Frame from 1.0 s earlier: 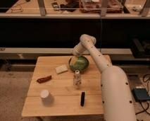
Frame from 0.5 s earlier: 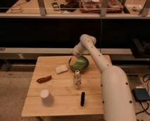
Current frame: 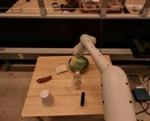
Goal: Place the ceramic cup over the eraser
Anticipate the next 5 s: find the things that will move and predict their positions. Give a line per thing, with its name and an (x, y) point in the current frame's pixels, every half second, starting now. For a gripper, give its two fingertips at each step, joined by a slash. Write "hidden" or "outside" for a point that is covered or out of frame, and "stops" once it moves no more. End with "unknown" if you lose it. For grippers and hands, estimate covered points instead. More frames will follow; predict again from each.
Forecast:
robot's right gripper: (70, 64)/(70, 53) (70, 64)/(70, 53) (70, 64)/(70, 53) (66, 62)/(64, 50) (64, 70)/(62, 55) (67, 92)/(65, 75) (66, 96)/(64, 78) (59, 96)/(56, 79) (55, 96)/(51, 81) (50, 99)/(46, 84) (49, 102)/(45, 90)

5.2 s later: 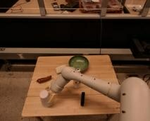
white ceramic cup: (46, 98) (44, 98) (47, 95) (55, 90) (67, 87) (78, 87) (84, 92) (85, 93) (84, 93) (82, 94) (83, 95)
robot's right gripper: (47, 101)/(44, 93) (43, 96)/(42, 95) (46, 91)/(46, 90) (54, 86)/(54, 85) (67, 84)/(67, 83) (80, 83)/(80, 82) (86, 88)/(86, 87) (86, 91)/(86, 90) (86, 88)/(86, 87) (81, 94)/(83, 85) (84, 99)/(88, 82)

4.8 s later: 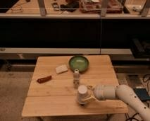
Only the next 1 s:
white ceramic cup: (83, 95) (82, 95) (76, 101)
robot's right gripper: (82, 98)/(86, 83) (82, 101)/(87, 83) (83, 108)/(88, 89)

